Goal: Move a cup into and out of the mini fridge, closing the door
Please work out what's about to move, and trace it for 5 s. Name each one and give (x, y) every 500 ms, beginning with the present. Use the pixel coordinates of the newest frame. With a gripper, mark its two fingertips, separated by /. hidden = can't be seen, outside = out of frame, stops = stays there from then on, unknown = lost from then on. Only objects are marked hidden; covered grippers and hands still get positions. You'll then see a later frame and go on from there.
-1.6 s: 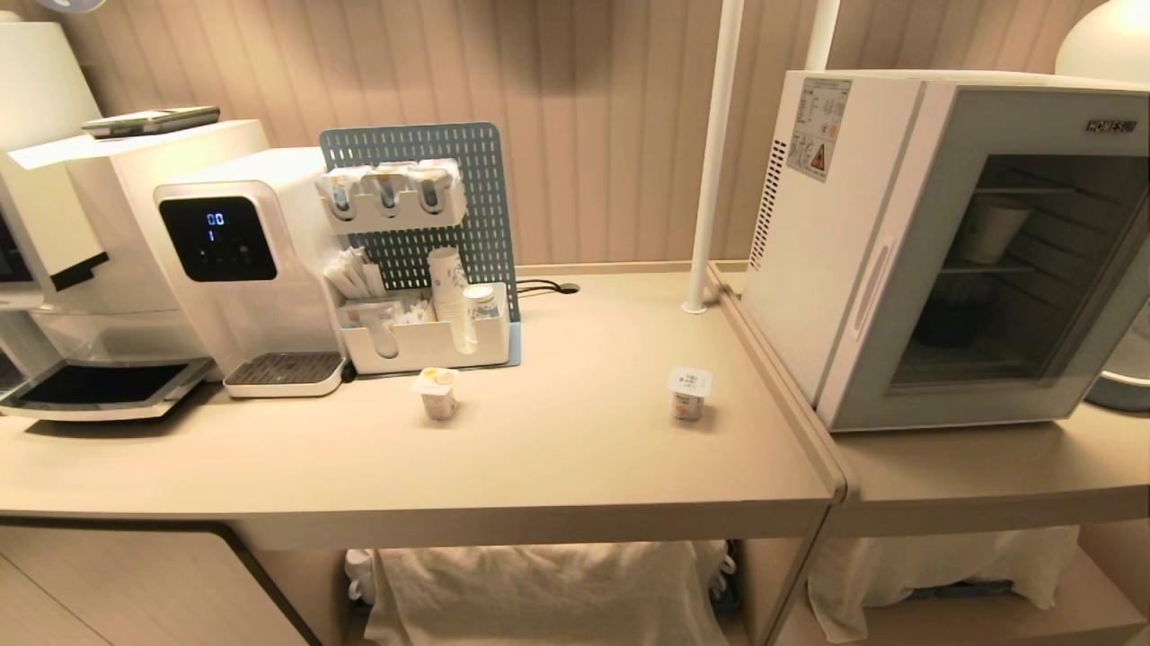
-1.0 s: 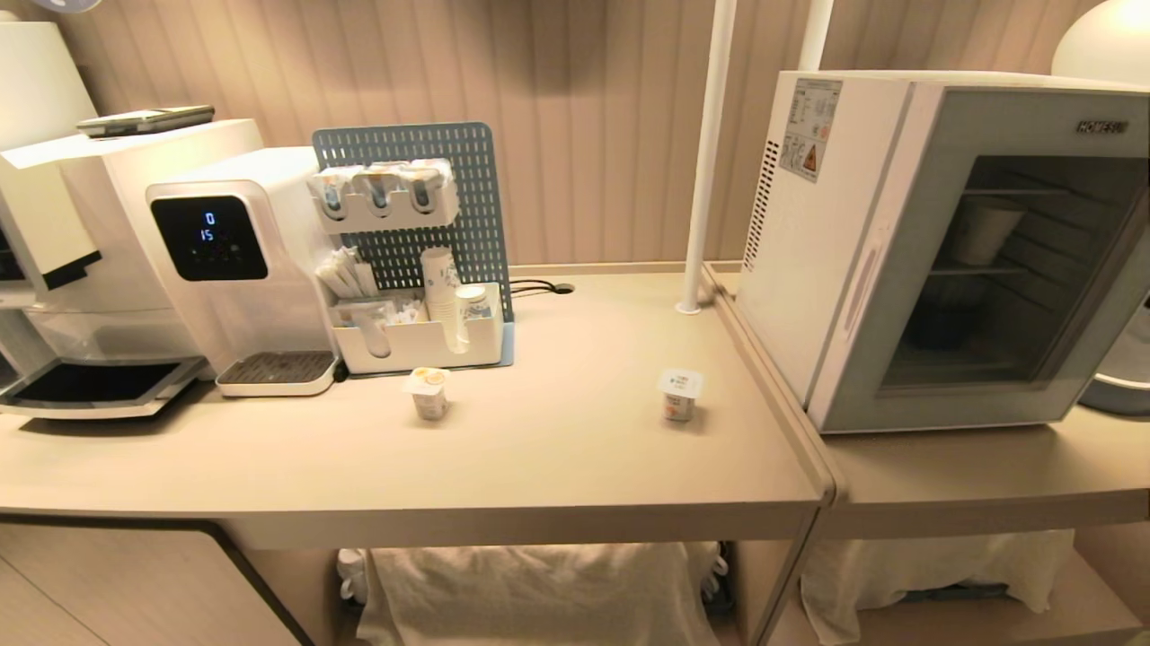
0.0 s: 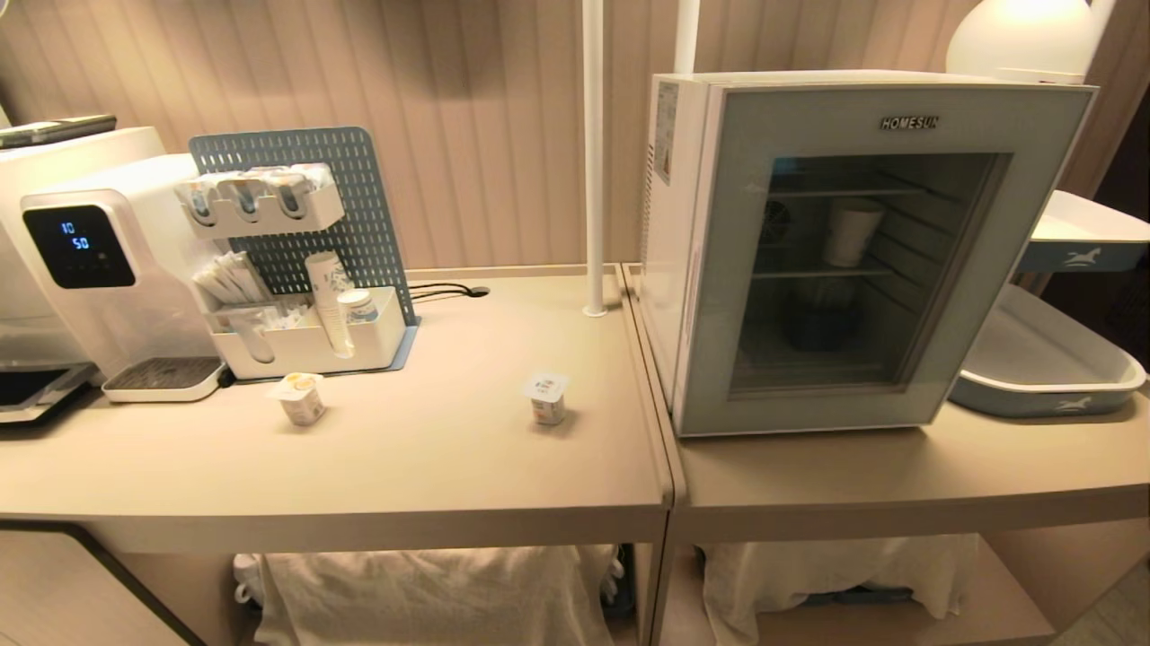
mini fridge glass door: (859, 266) (774, 268) (690, 271) (612, 273) (604, 276) (606, 280) stops
small yogurt cup with white and blue lid: (546, 398) (481, 401) (415, 404) (361, 408) (354, 411) (350, 417) (346, 423) stops

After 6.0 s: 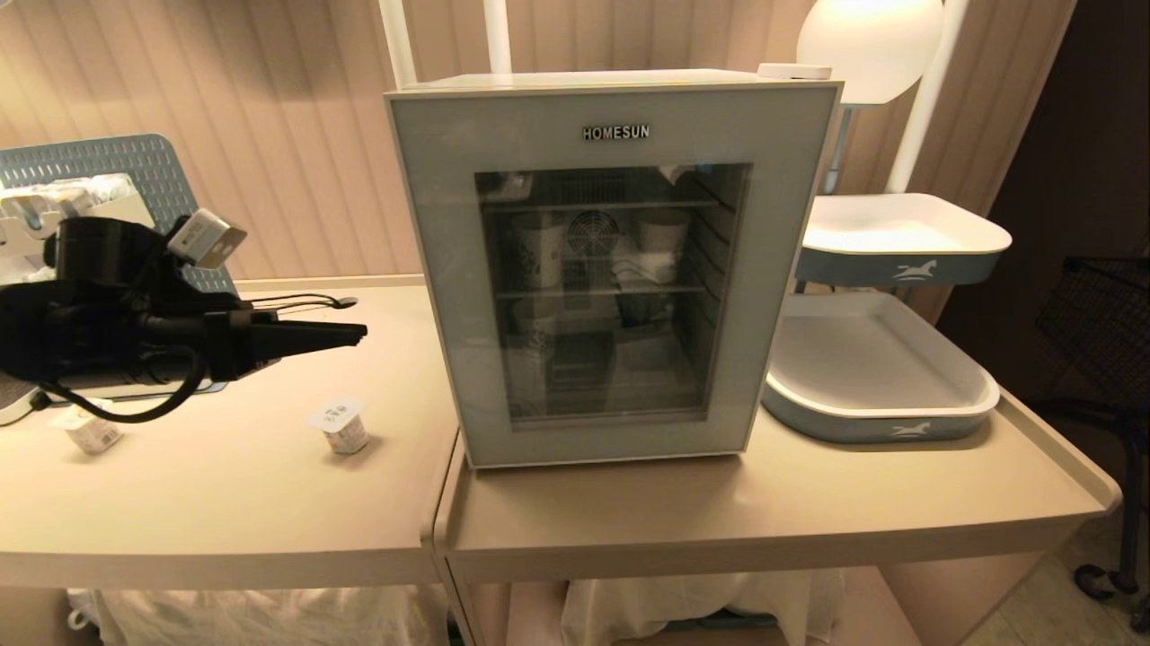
mini fridge glass door: (611, 287) (611, 287) (611, 287) (611, 287) (611, 287) (613, 292) (635, 311) (779, 352) (967, 368) (984, 334) (964, 300)
robot's left gripper: (359, 326)/(351, 331) (410, 350)/(422, 371) (418, 327)/(434, 355) (443, 332)/(459, 358) (455, 335)/(471, 363) (454, 343)/(462, 378) (461, 358)/(462, 410) (582, 507)/outside (554, 540)/outside (346, 427)/(411, 447) (148, 446)/(153, 446)

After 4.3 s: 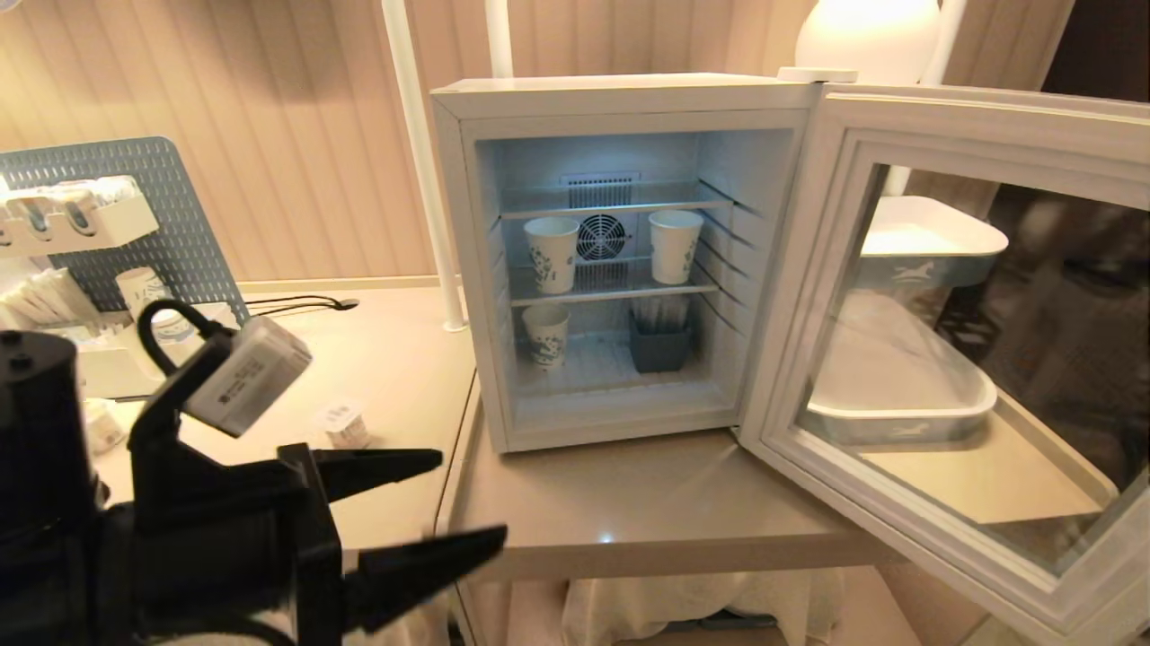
mini fridge glass door: (992, 348) (969, 307) (952, 285) (960, 291) (963, 294) (963, 294) (963, 294) (977, 294) (991, 293) (1015, 293) (1072, 293)
small yogurt cup with white and blue lid: (343, 427) (343, 427) (343, 427) (343, 427) (343, 427) (343, 427) (343, 427) (358, 428) (373, 428) (398, 428) (465, 426)
robot's left gripper: (433, 448)/(501, 522) (217, 439)/(223, 438) outside outside outside outside stops

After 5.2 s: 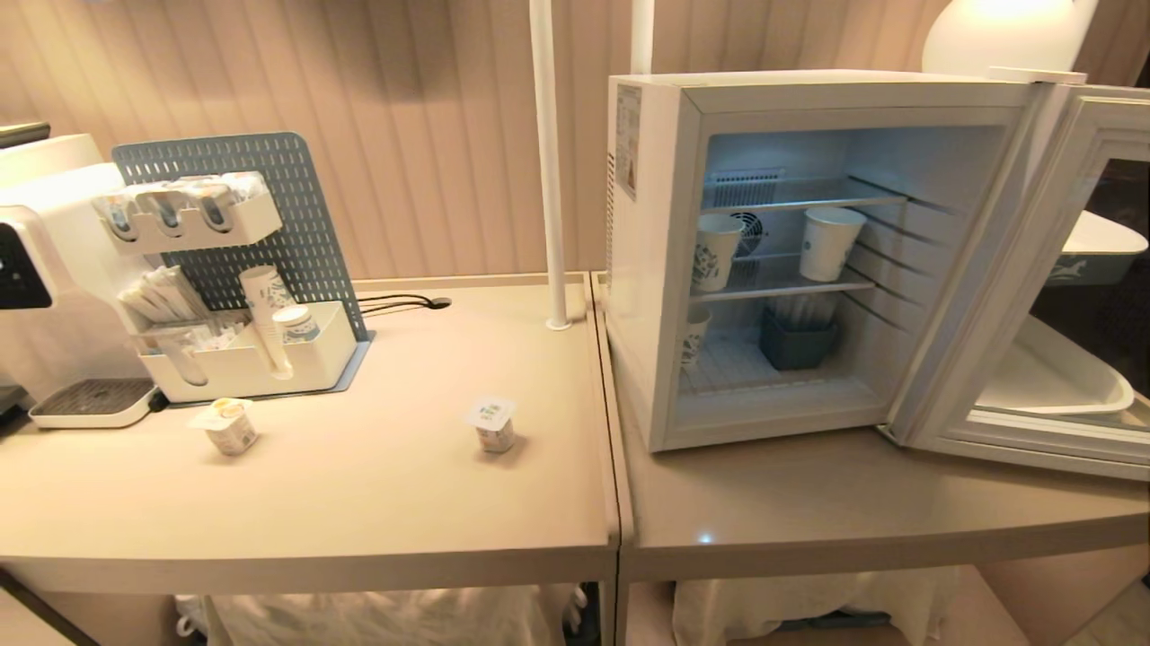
mini fridge glass door: (1094, 293) (1126, 304) (1125, 337) (1124, 371) (1134, 396) stops
small yogurt cup with white and blue lid: (492, 425) (560, 423) (630, 420) (700, 418) (745, 417) stops
robot's right gripper: outside outside outside outside outside outside outside outside outside outside (960, 479)/(961, 478)

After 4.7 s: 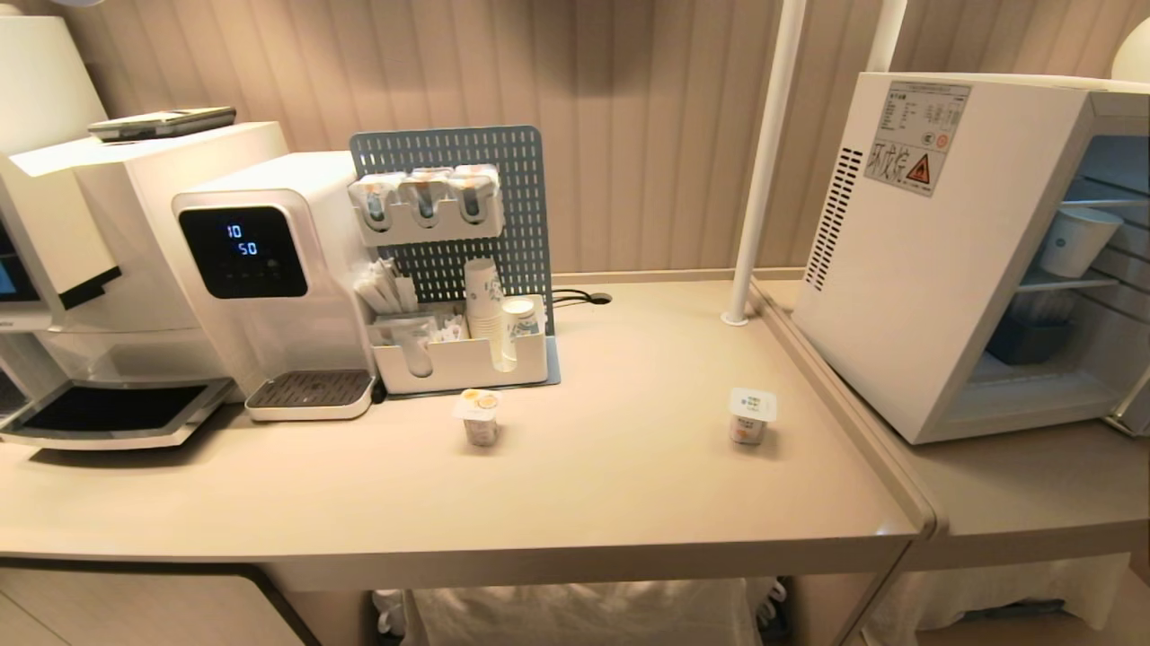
small yogurt cup with white and blue lid: (751, 416) (751, 416) (751, 416) (751, 416) (751, 416) (756, 414) (779, 410) (959, 361) (1127, 312) hidden hidden
robot's right gripper: outside (890, 487)/(891, 486) (794, 448)/(830, 433) (762, 447)/(815, 422) (739, 435)/(797, 409) (722, 421)/(772, 399) (747, 412)/(770, 404) (841, 365)/(874, 356) outside outside outside

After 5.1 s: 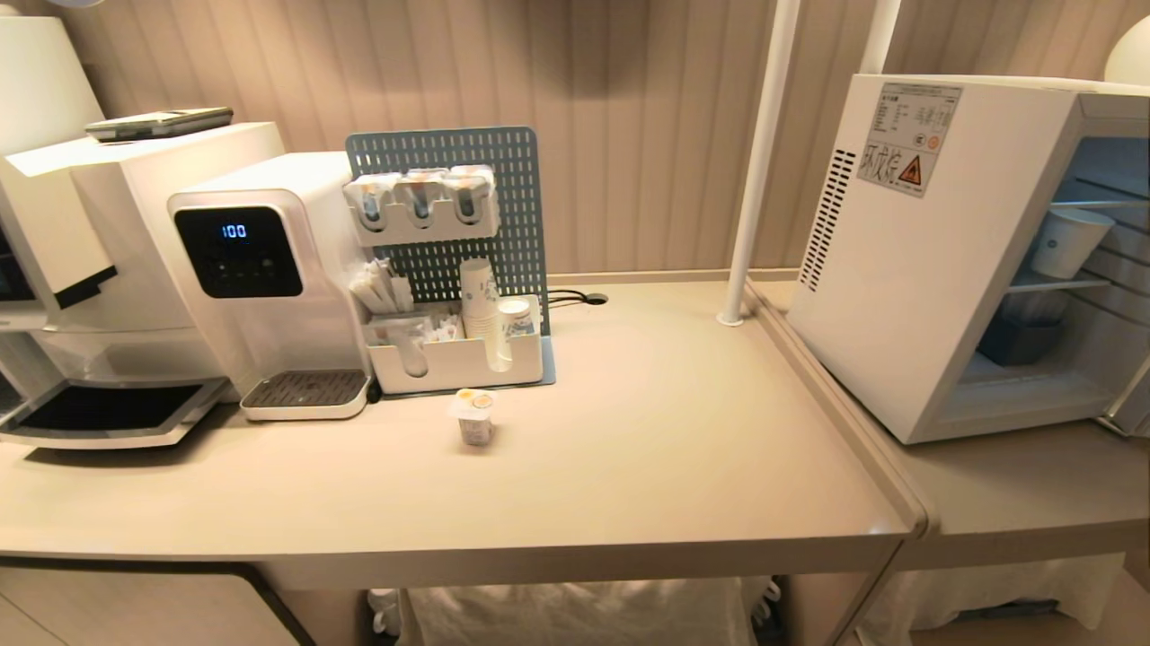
mini fridge glass door: (1130, 393) (1115, 352) (1131, 309) (1112, 294) (1085, 293) (1105, 298) stops
small yogurt cup with white and blue lid: hidden hidden hidden hidden hidden hidden hidden (1128, 406) (919, 316) (809, 288) (794, 280)
robot's right gripper: outside outside outside outside outside outside outside outside (866, 298)/(898, 292) (778, 284)/(805, 279) (765, 280)/(790, 276)

